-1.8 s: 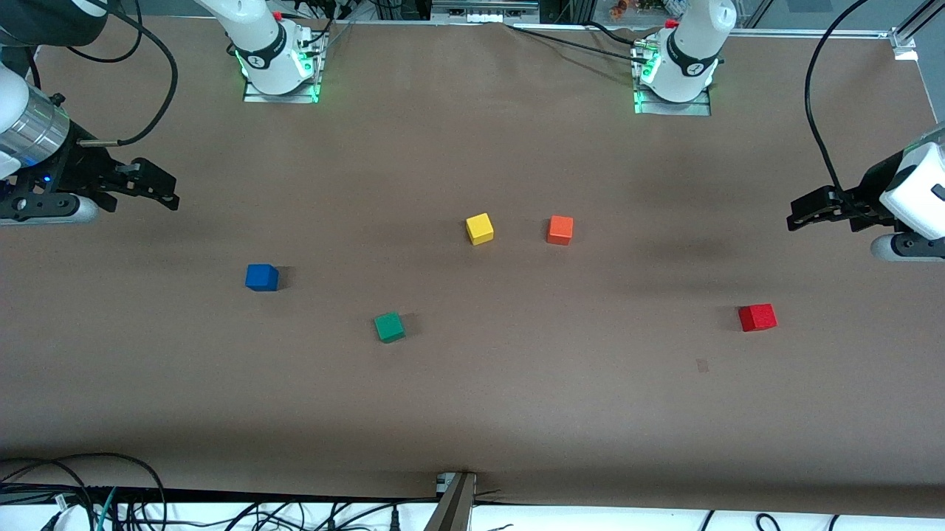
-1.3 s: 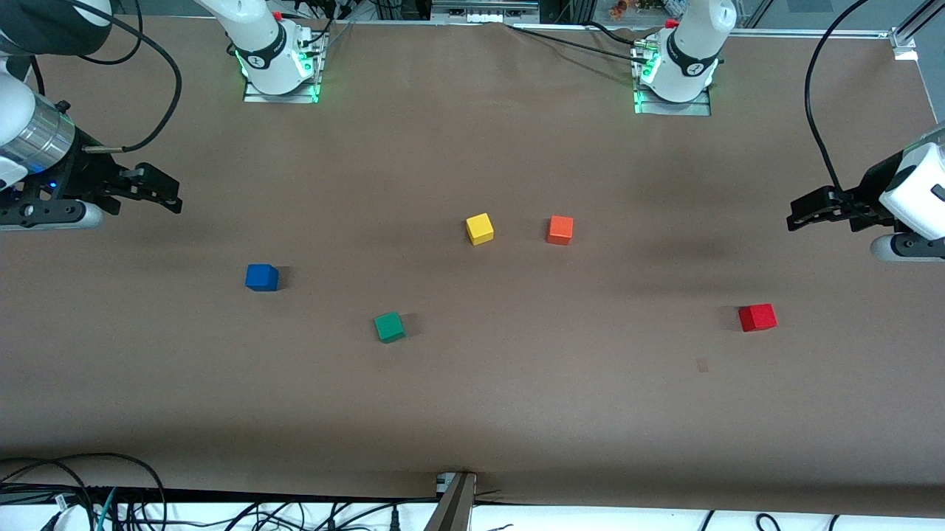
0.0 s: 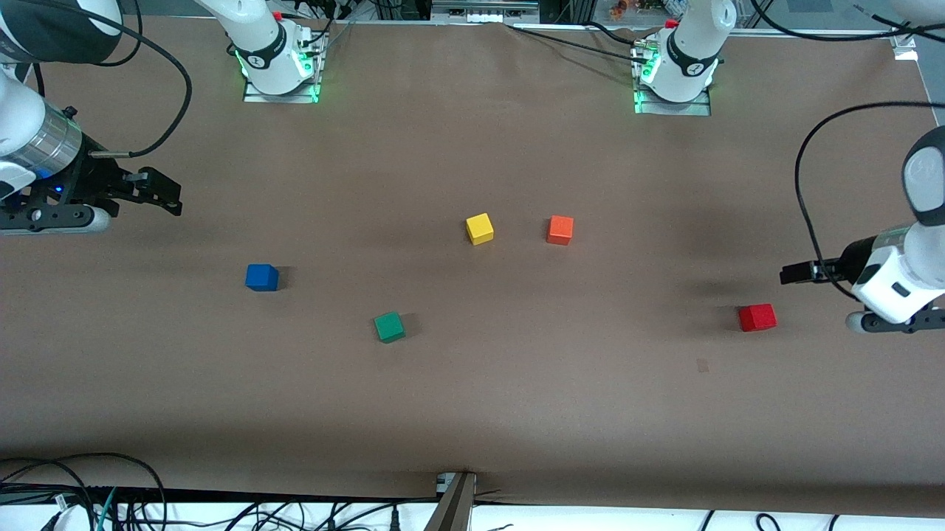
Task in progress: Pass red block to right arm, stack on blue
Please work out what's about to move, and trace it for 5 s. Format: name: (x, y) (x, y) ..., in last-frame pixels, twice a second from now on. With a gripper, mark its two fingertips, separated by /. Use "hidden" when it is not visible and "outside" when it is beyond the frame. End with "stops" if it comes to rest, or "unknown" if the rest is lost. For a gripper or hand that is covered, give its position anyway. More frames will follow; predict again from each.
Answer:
red block: (758, 317) (758, 317) (758, 317) (758, 317) (758, 317) (758, 318) (771, 326) (744, 324) (683, 306) (593, 268) (526, 227)
robot's left gripper: (782, 278)/(832, 275) (762, 306)/(807, 304) (753, 316)/(794, 313) (741, 321)/(780, 318) (739, 316)/(774, 314) (744, 317)/(767, 315) (757, 324)/(781, 323) (744, 325)/(771, 332) (668, 292)/(695, 311) (582, 251)/(604, 278) (520, 211)/(537, 241)

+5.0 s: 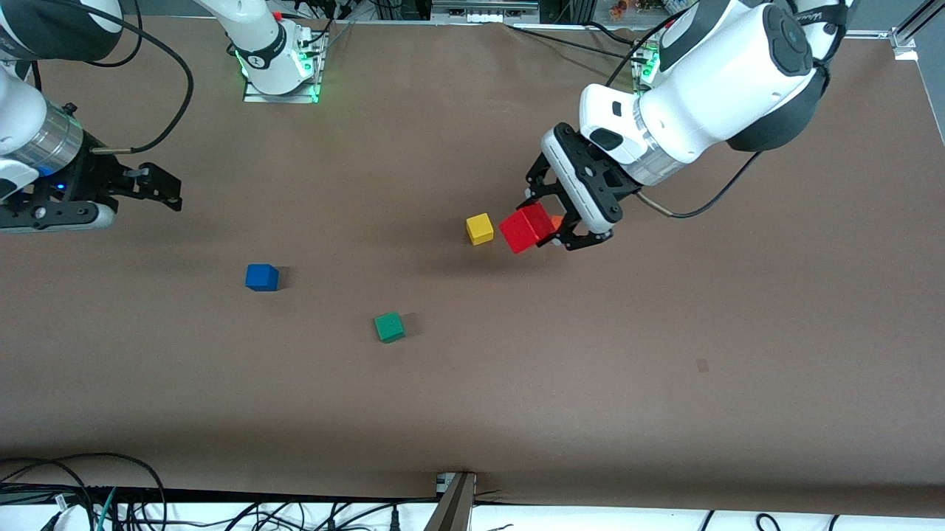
red block: (526, 227) (505, 224) (484, 221) (471, 229) (464, 243) (454, 242) (444, 242) (430, 249) (430, 257) (431, 264) (431, 265)
robot's left gripper: (519, 210)/(537, 241) (495, 215)/(505, 248) (478, 205)/(483, 240) (474, 214)/(477, 250) (465, 232)/(468, 267) (456, 229)/(459, 265) (445, 229)/(449, 264) (430, 235)/(434, 270) (431, 244)/(436, 280) stops
robot's right gripper: (118, 208)/(176, 205) (182, 193)/(229, 178) (244, 195)/(273, 176) (287, 225)/(291, 209) (311, 247)/(296, 230) (369, 274)/(356, 259) (403, 280)/(391, 265) (421, 278)/(412, 264) (427, 280)/(420, 267) (432, 281)/(426, 273) (433, 282)/(428, 275)

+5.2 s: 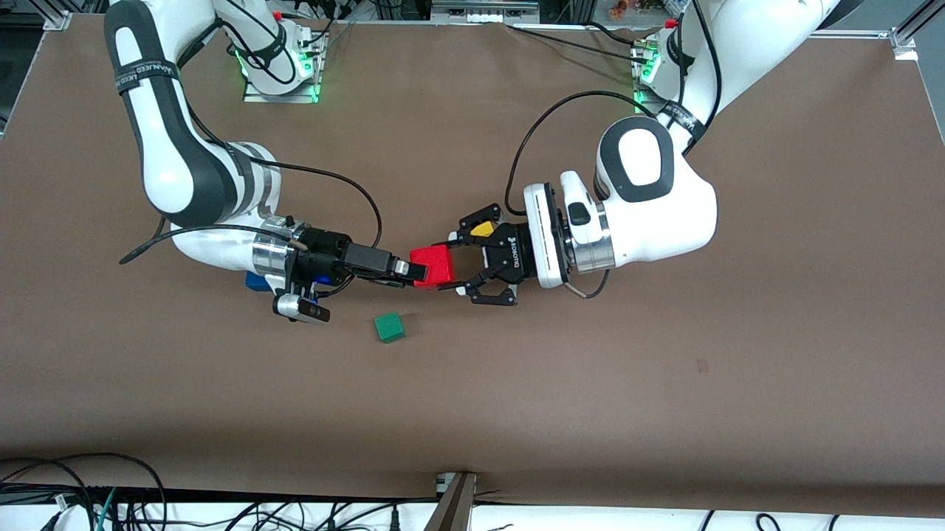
red block: (431, 265) (422, 268) (366, 274) (296, 267) (237, 252) (201, 240) (199, 238) (210, 245) (224, 252) (238, 260) (244, 264)
robot's left gripper: (432, 251)/(437, 287) (430, 232)/(439, 293) (435, 237)/(445, 299) (462, 263)/(475, 322) (484, 271)/(498, 326) (578, 281)/(596, 333) (686, 295)/(716, 344) (756, 280)/(803, 320) (776, 236)/(834, 246) (779, 215)/(836, 214) (779, 208)/(836, 208)
robot's right gripper: (433, 282)/(428, 275) (428, 285)/(423, 277) (365, 291)/(360, 281) (295, 285)/(298, 273) (222, 266)/(239, 254) (184, 252)/(208, 246) (181, 247)/(207, 243) (194, 253)/(221, 250) (217, 254)/(243, 250) (223, 263)/(248, 260) (230, 269)/(255, 266)

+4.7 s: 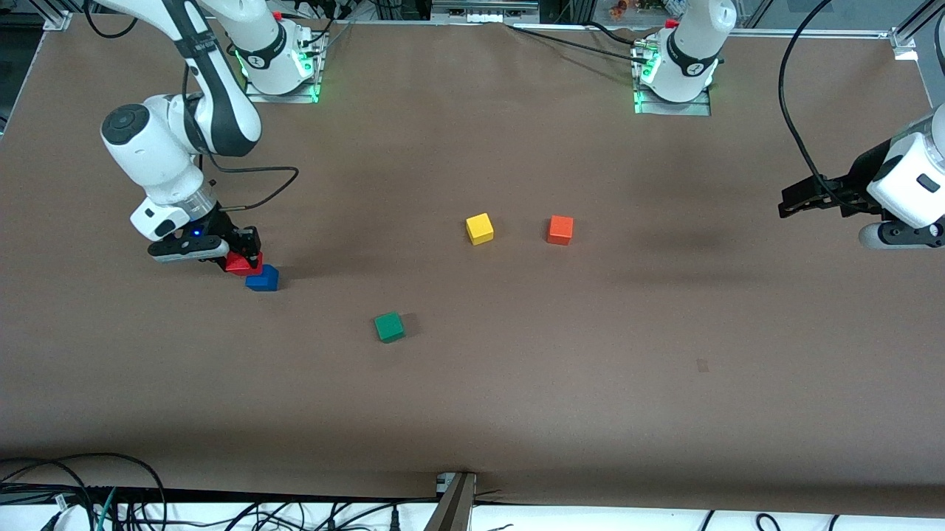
robot's right gripper: (228, 268)/(252, 266) (231, 269)/(255, 266) (233, 274)/(257, 271) (232, 275)/(257, 272) (232, 275)/(257, 272) (233, 279)/(258, 276) (232, 279)/(260, 275) (223, 278)/(264, 272) (212, 270)/(254, 263) (159, 240)/(208, 233) (85, 197)/(145, 192)

